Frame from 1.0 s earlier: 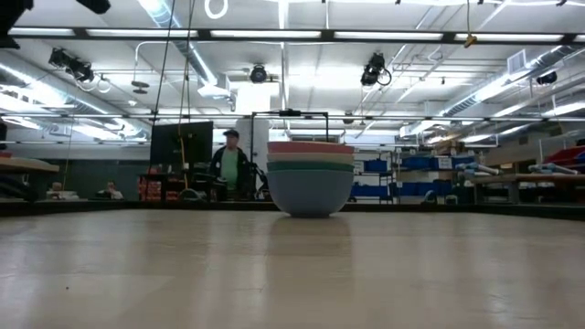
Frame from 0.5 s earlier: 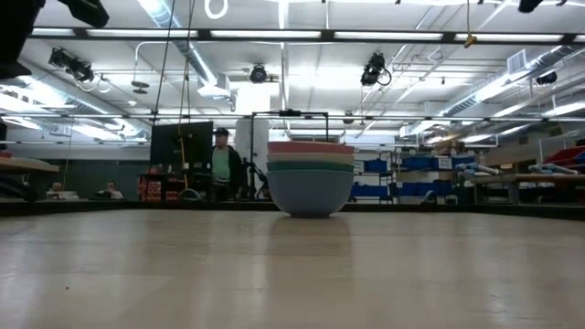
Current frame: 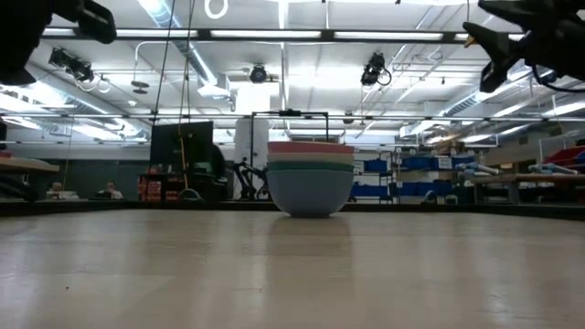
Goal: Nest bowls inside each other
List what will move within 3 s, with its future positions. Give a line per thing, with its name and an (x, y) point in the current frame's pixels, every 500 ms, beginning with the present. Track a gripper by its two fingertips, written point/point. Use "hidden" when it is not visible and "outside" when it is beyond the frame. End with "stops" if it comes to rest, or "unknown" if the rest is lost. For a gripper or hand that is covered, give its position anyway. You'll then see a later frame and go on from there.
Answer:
robot's left gripper: outside (113, 28)/(89, 10) (147, 80)/(134, 68) (164, 100)/(159, 94) stops
robot's right gripper: (482, 2)/(469, 20) (497, 58)/(479, 73) (485, 64)/(469, 79) stops

